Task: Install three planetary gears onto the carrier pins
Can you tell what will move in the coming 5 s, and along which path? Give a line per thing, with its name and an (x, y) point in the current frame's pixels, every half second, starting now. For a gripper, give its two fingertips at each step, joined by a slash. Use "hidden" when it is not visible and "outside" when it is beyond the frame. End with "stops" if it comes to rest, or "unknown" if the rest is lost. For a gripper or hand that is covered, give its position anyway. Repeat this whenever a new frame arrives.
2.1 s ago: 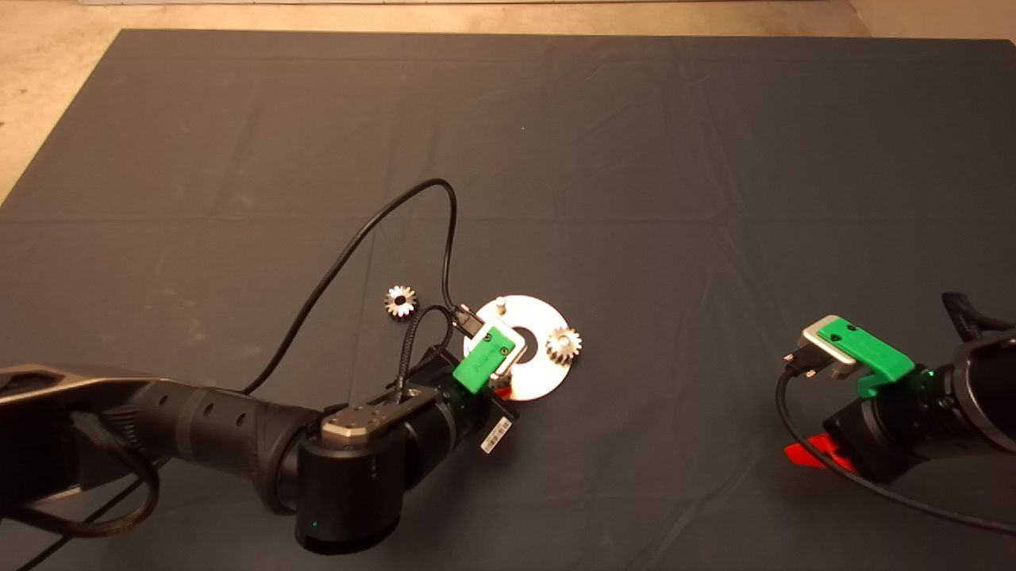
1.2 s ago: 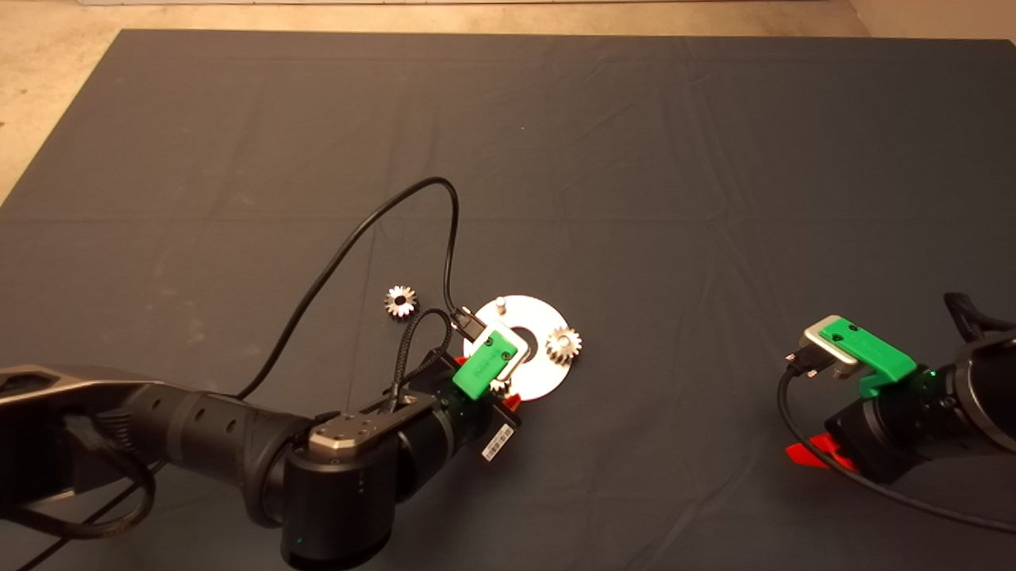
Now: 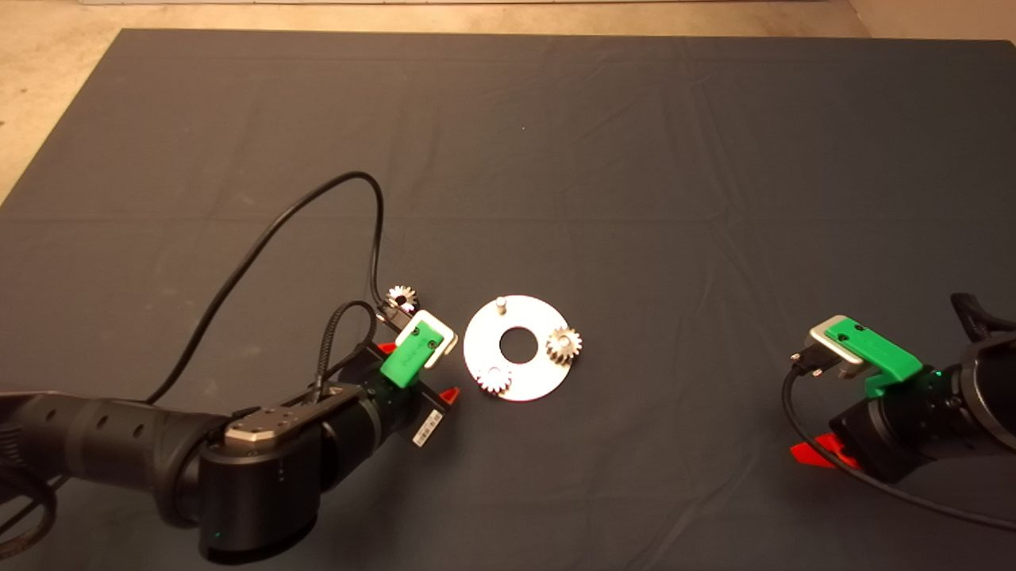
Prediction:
robot's left gripper: (407, 354)/(450, 386) (384, 331)/(429, 363) (369, 310)/(414, 338) (357, 298)/(403, 324) (355, 295)/(403, 317) (378, 289)/(426, 309) (380, 288)/(428, 307) (380, 283)/(427, 302) (385, 297)/(427, 314) (385, 298)/(420, 312) (389, 300)/(415, 311)

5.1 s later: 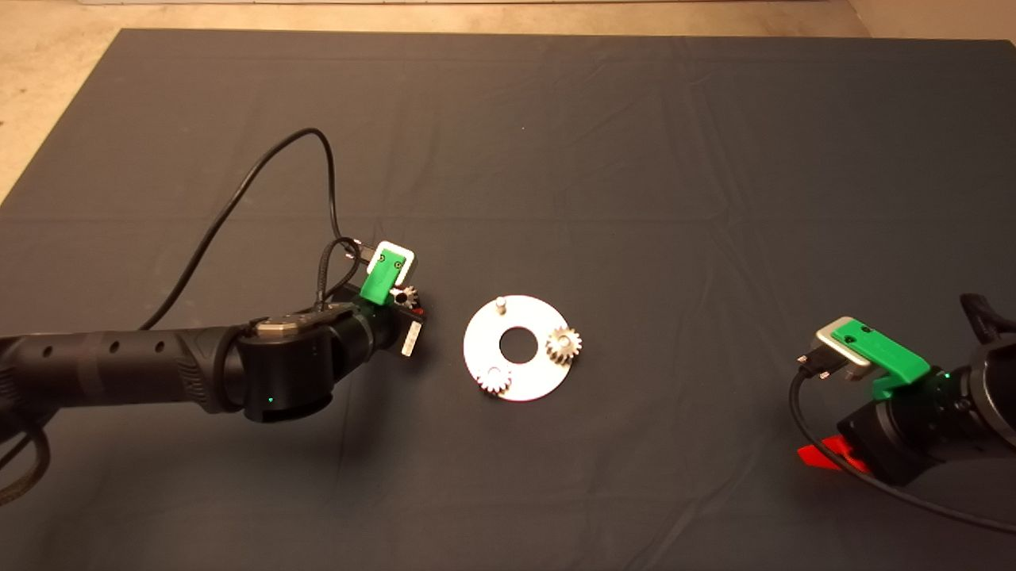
small silver gear: (403, 297) (403, 297) (409, 303) (412, 302) (446, 303) (466, 303) (484, 303) (490, 303) (499, 302) (508, 296) (507, 296)
robot's left gripper: (390, 301)/(414, 310) (391, 301)/(412, 310) (396, 309)/(414, 316) (402, 307)/(417, 314) (438, 306)/(452, 313) (467, 309)/(481, 317) (473, 304)/(487, 311) (477, 304)/(490, 311) (490, 303)/(504, 310) (503, 298)/(516, 305) (500, 297)/(512, 304)

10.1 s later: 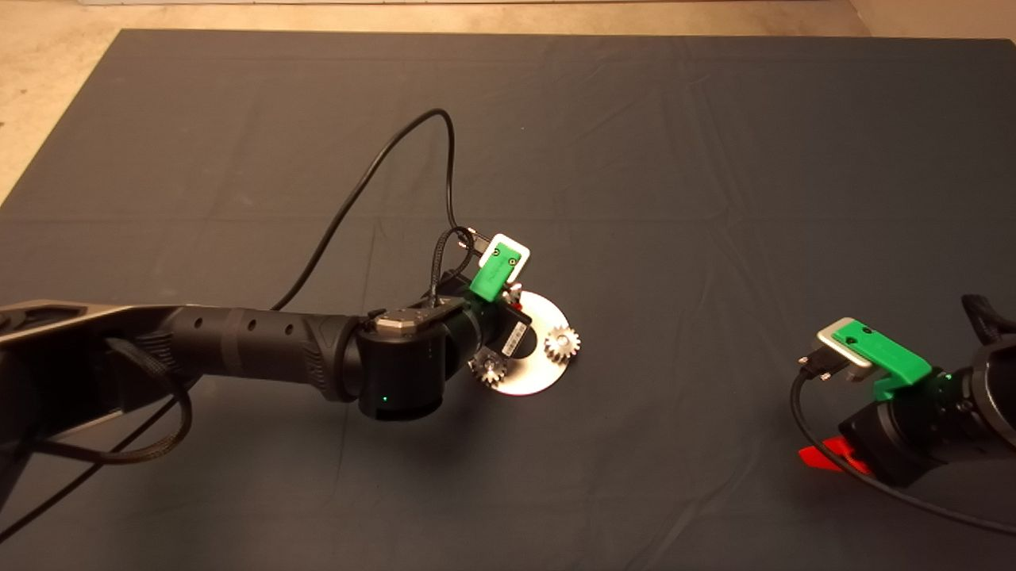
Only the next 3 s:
robot's left gripper: (495, 294)/(513, 304) (490, 295)/(515, 310) (462, 298)/(494, 318) (433, 310)/(465, 334) (369, 398)/(411, 416) (341, 434)/(386, 448) (346, 449)/(392, 462)
robot's right gripper: (809, 456)/(857, 425) (809, 456)/(857, 426) (809, 456)/(857, 425) (806, 468)/(851, 436) (722, 464)/(771, 436) (715, 448)/(766, 425) (722, 460)/(774, 439)

